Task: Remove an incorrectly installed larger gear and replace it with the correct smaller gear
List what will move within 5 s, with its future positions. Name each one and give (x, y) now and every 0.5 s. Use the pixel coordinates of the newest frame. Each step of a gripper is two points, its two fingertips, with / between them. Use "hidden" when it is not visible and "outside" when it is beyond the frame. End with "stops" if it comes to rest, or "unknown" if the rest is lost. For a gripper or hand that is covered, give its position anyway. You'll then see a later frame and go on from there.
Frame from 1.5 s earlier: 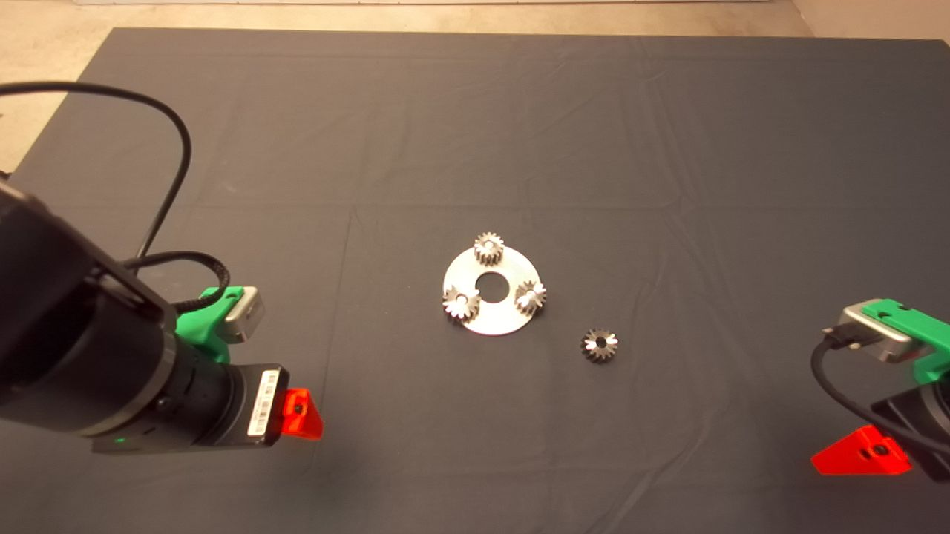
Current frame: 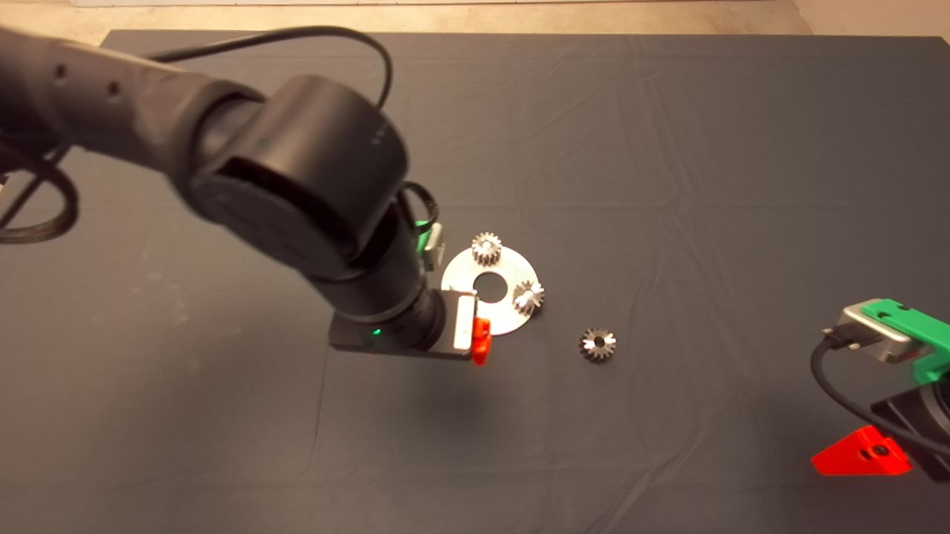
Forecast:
robot's left gripper: (377, 355)/(468, 357) (390, 346)/(472, 339) (389, 351)/(468, 344) (387, 334)/(463, 335) (398, 318)/(469, 332) (426, 305)/(493, 318) (430, 293)/(495, 304) (428, 289)/(492, 302) (431, 288)/(489, 302) (429, 286)/(491, 302) (429, 276)/(490, 294)

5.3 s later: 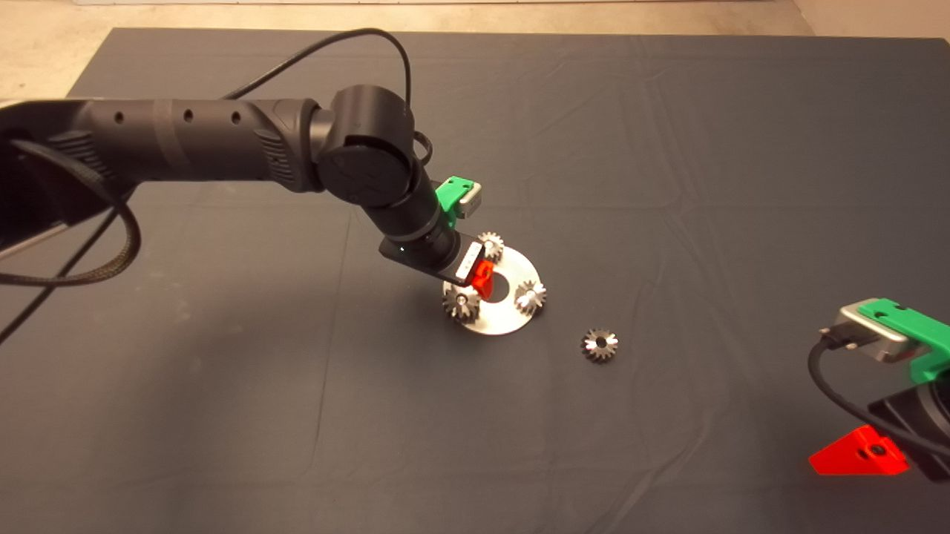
robot's left gripper: (422, 271)/(483, 291) (423, 273)/(484, 295) (427, 285)/(488, 308) (433, 290)/(493, 313) (440, 287)/(499, 310) (438, 281)/(497, 304) (438, 293)/(495, 317) (439, 291)/(495, 313) (440, 291)/(493, 312) stops

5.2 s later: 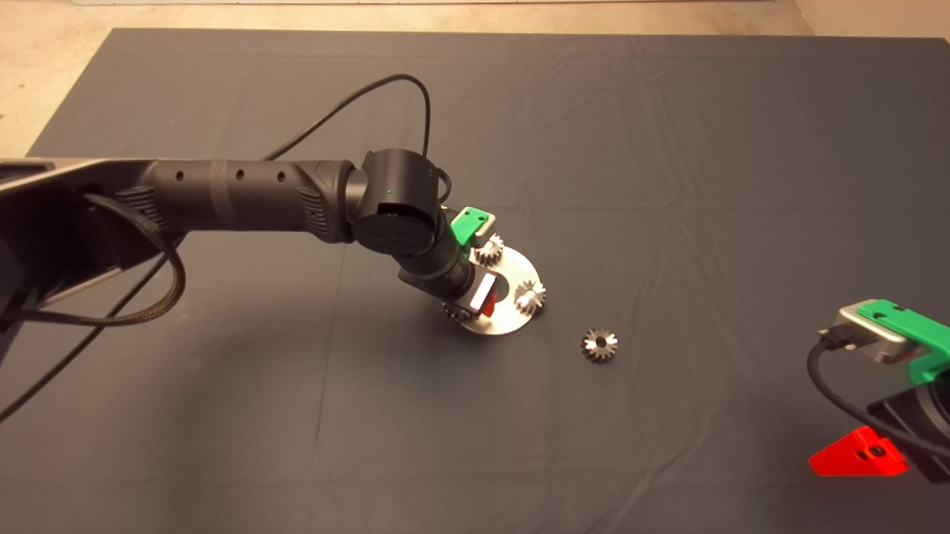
larger steel gear: (462, 304) (462, 304) (462, 304) (462, 304) (462, 304) (462, 304) (462, 304) (461, 297) (456, 271) (426, 262) (380, 272)
robot's left gripper: (443, 291)/(487, 309) (444, 291)/(484, 307) (443, 297)/(478, 311) (446, 297)/(477, 310) (448, 298)/(475, 309) (450, 299)/(475, 309) (451, 300)/(473, 309) (452, 300)/(473, 308) (447, 255)/(469, 264) (414, 257)/(437, 266) (367, 269)/(391, 275)

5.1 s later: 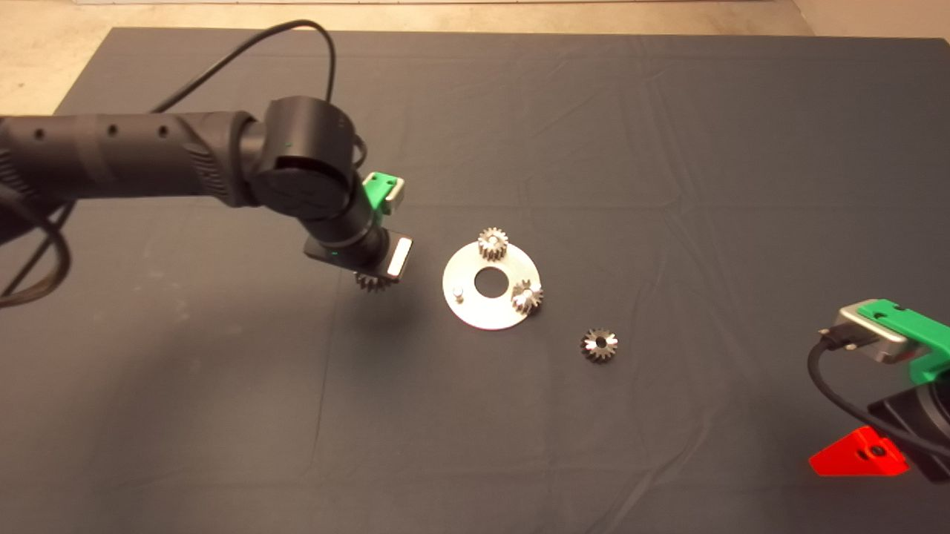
larger steel gear: (374, 273) (352, 284) (339, 294) (329, 301) (334, 302) (339, 302) stops
robot's left gripper: (359, 271)/(382, 277) (331, 282)/(356, 286) (315, 302)/(340, 305) (323, 301)/(347, 304) (330, 304)/(354, 305) (329, 303)/(353, 304) (334, 302)/(357, 303) (334, 301)/(361, 301) (331, 294)/(362, 295) (316, 292)/(354, 292) (292, 296)/(338, 294)

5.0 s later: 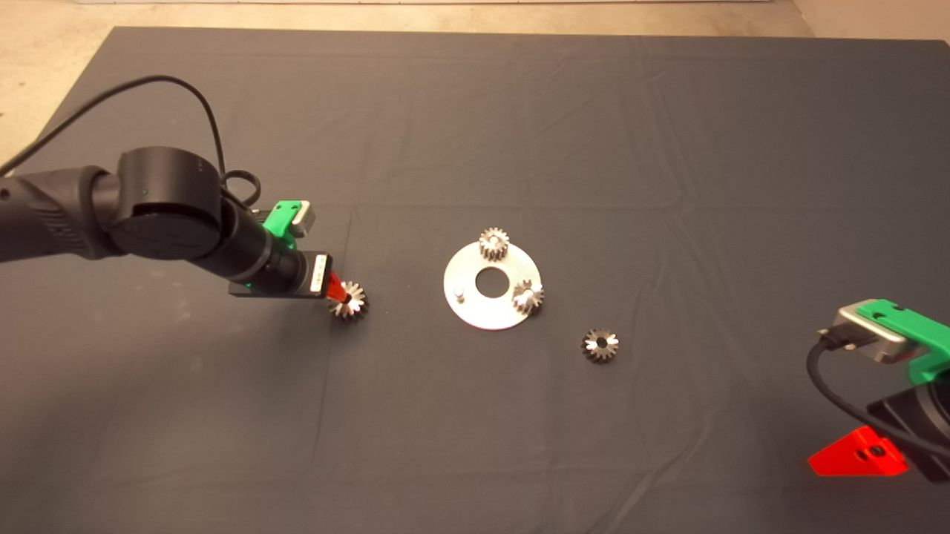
robot's left gripper: (292, 296)/(338, 294) (253, 317)/(311, 316) (209, 355)/(282, 357) (206, 383)/(289, 384) (209, 391)/(292, 393) (216, 395)/(300, 397) (215, 396)/(299, 398) (202, 397)/(288, 399) (198, 403)/(285, 405) (188, 408)/(277, 406) (187, 411)/(276, 408)
robot's right gripper: (826, 469)/(907, 438) (823, 470)/(903, 437) (785, 445)/(856, 406) (743, 400)/(804, 358) (721, 377)/(777, 334) (697, 365)/(748, 321) (663, 348)/(705, 302) (630, 340)/(664, 286) (613, 344)/(643, 287) (606, 361)/(635, 303) (596, 368)/(625, 311)

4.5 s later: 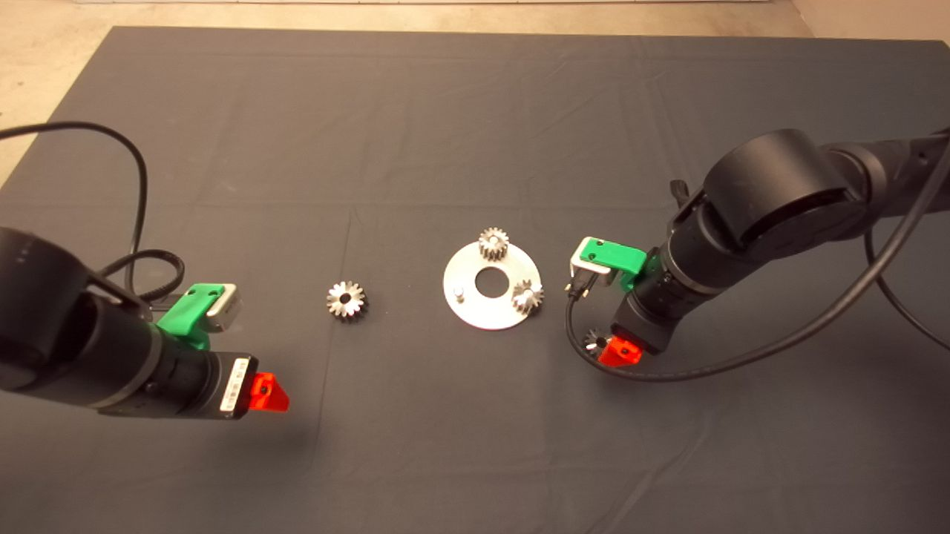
robot's left gripper: (188, 407)/(277, 405) (187, 411)/(276, 408) (184, 411)/(273, 408) (184, 411)/(273, 408) (179, 413)/(270, 408) (171, 415)/(263, 409) (169, 421)/(261, 415) stops
robot's right gripper: (606, 360)/(636, 303) (597, 368)/(626, 311) (586, 366)/(615, 311) (593, 366)/(623, 311) (601, 392)/(626, 329) (598, 388)/(625, 325) (594, 373)/(625, 314) (589, 367)/(629, 315) (583, 366)/(627, 318) (579, 367)/(625, 321) (586, 361)/(632, 317)

